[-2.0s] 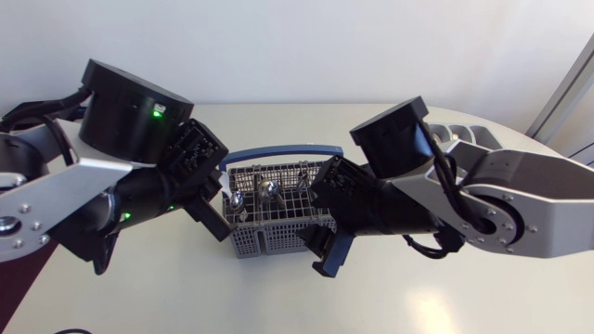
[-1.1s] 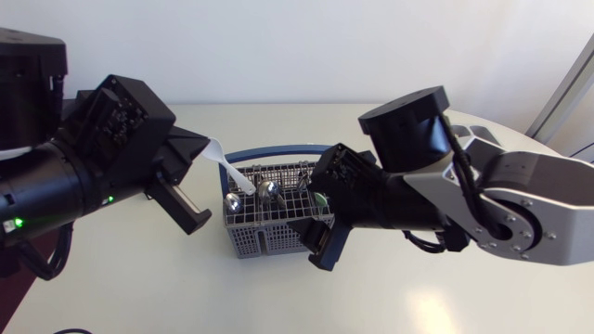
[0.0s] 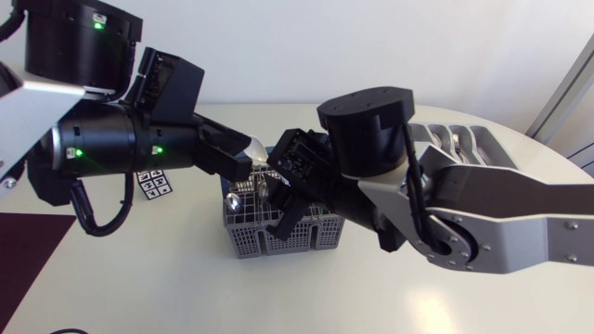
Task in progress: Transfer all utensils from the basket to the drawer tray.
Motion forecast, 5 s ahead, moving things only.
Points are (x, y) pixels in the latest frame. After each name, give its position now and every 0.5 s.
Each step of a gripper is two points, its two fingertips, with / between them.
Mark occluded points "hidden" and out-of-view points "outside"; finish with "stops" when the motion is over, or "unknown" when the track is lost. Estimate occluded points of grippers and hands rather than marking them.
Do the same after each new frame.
white plastic spoon: (270, 167) (275, 169) (282, 175) (394, 170) (448, 183) (501, 197) (501, 203) (501, 209) (501, 212) hidden hidden
robot's left gripper: (251, 140)/(251, 140) (252, 142)/(252, 143) (219, 106)/(240, 113) (206, 139)/(227, 146) (211, 162)/(230, 170) (214, 174)/(233, 183) (216, 176)/(234, 185) (226, 187)/(242, 195) (230, 202)/(243, 208) (217, 186)/(231, 191) (232, 185)/(244, 192)
robot's right gripper: (265, 177)/(279, 155) (269, 166)/(272, 162) (275, 178)/(278, 174) (374, 177)/(376, 172) (453, 193)/(454, 190) (486, 205)/(486, 202) (494, 217)/(493, 203) (472, 209)/(473, 182) (419, 227)/(420, 192) (409, 238)/(410, 200) (396, 245)/(397, 205)

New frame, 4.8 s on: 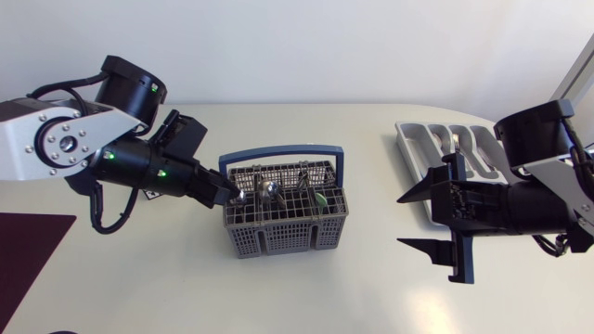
metal teaspoon: (241, 209) (242, 210) hidden (232, 196) (223, 168) (251, 173) (295, 212) (302, 222) (308, 226) (405, 201) (468, 197)
robot's left gripper: (228, 187)/(241, 194) (235, 192)/(246, 198) (246, 198)/(247, 199) (237, 182)/(238, 182) (219, 141)/(220, 141) (247, 144)/(248, 144) (301, 195)/(301, 196) (305, 202)/(306, 202) (302, 171)/(313, 184) (259, 127)/(276, 139) (288, 178)/(304, 202)
robot's right gripper: (398, 244)/(398, 204) (392, 254)/(392, 214) (390, 256)/(390, 216) (384, 262)/(383, 219) (378, 265)/(377, 222) (352, 239)/(358, 193) (302, 237)/(308, 204) (295, 229)/(297, 218) (297, 234)/(297, 233) (398, 207)/(398, 207) (489, 205)/(489, 205)

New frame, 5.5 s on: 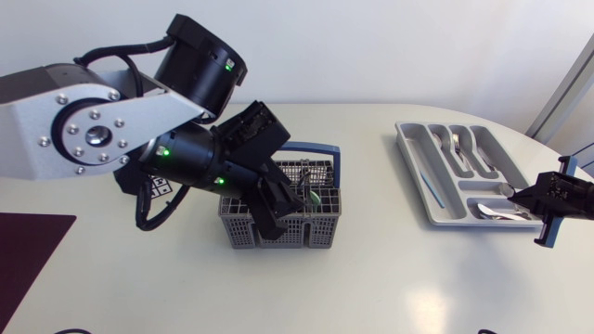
metal teaspoon: (518, 200) (511, 208) (505, 214) stops
green plastic spoon: (315, 207) (315, 207) (315, 207) hidden (315, 207) hidden (316, 207) (316, 204) (316, 190) (318, 174) (334, 165)
robot's left gripper: (291, 183)/(306, 208) (296, 191)/(308, 221) (312, 179)/(314, 211) (316, 180)/(310, 208) (319, 177)/(312, 198) (316, 190)/(312, 198) (316, 191)/(315, 193) (317, 186)/(316, 187) (317, 168)/(316, 170) (318, 151)/(317, 152) (317, 137)/(317, 138)
robot's right gripper: (506, 201)/(506, 201) (512, 215)/(517, 198) (497, 229)/(507, 194) (481, 235)/(491, 197) (473, 240)/(482, 201) (472, 241)/(481, 202) (472, 242)/(482, 202) (475, 239)/(486, 199) (473, 239)/(484, 196) (465, 237)/(479, 191) (419, 228)/(441, 179)

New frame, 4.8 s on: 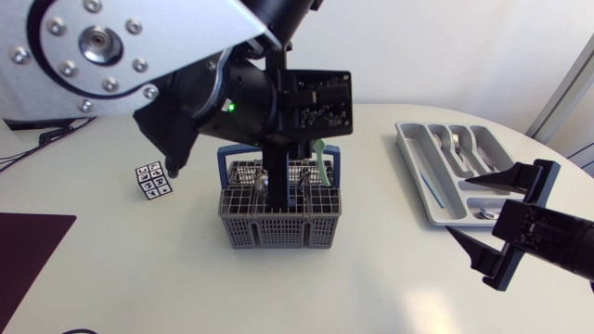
green plastic spoon: (322, 161) (352, 169) (373, 170) (360, 157) (381, 168) (446, 188) (494, 201) (503, 209) (503, 214) hidden (507, 214)
robot's left gripper: (315, 135)/(315, 137) (338, 143)/(338, 143) (351, 148)/(351, 149) (342, 141)/(342, 141) (331, 83)/(332, 83) (290, 142)/(306, 157) (286, 152)/(303, 169) (286, 151)/(302, 170) (286, 167)/(301, 187) (296, 179)/(311, 198) (303, 180)/(314, 194)
robot's right gripper: (444, 231)/(465, 182) (382, 205)/(408, 160) (354, 174)/(370, 151) (356, 158)/(358, 156) (360, 174)/(362, 171) (440, 206)/(441, 204) (492, 200)/(493, 198) (498, 210)/(498, 207) (504, 215)/(507, 186) (475, 216)/(489, 178) (451, 213)/(470, 176)

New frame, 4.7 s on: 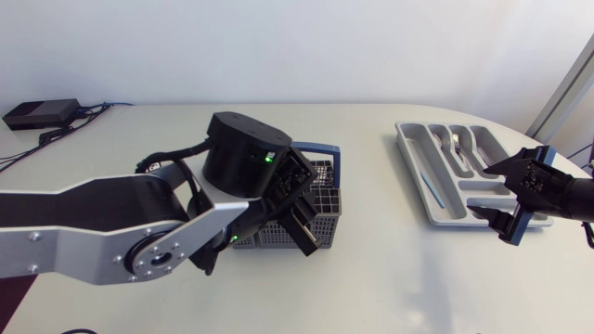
metal teaspoon: hidden hidden hidden hidden hidden (305, 175) (302, 156) (317, 150) (332, 154) (338, 156) (355, 159)
robot's left gripper: (302, 177)/(316, 194) (303, 174)/(313, 185) (307, 176)/(312, 183) (310, 173)/(311, 173) (307, 174)/(308, 175) (305, 148)/(306, 148) (298, 116)/(299, 116) (318, 113)/(318, 114) (328, 121)/(328, 121) (331, 117)/(332, 117) (314, 80)/(332, 88)
robot's right gripper: (465, 211)/(482, 174) (446, 213)/(466, 176) (439, 220)/(458, 183) (437, 222)/(455, 185) (432, 225)/(450, 187) (425, 222)/(445, 182) (412, 213)/(436, 173) (359, 178)/(386, 141) (321, 170)/(340, 148) (327, 158)/(330, 155) (335, 159)/(335, 158)

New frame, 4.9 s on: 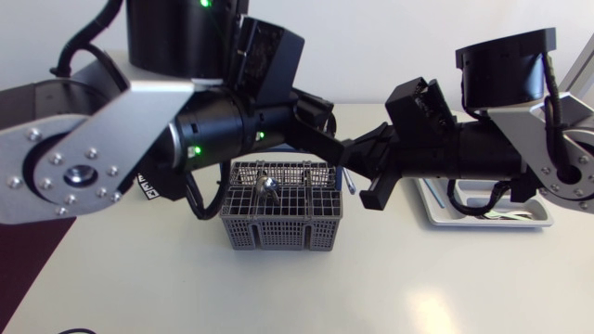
metal teaspoon: (342, 156) (409, 169) (481, 182) (509, 196) (507, 209) stops
robot's left gripper: (324, 100)/(336, 106) (258, 61)/(283, 69) (233, 94)/(255, 103) (233, 117)/(254, 128) (229, 138)/(249, 151) (236, 169)/(253, 185) (231, 193)/(245, 209) (232, 205)/(243, 223) (236, 199)/(248, 217) (236, 200)/(247, 217) (233, 204)/(244, 220)
robot's right gripper: (330, 158)/(330, 157) (393, 169)/(394, 168) (471, 188)/(471, 187) (506, 204)/(506, 203) (507, 220)/(506, 212) (506, 211)/(511, 177) (398, 203)/(411, 162) (305, 201)/(327, 171) (279, 201)/(295, 186) (274, 192)/(288, 180) (279, 184)/(301, 166)

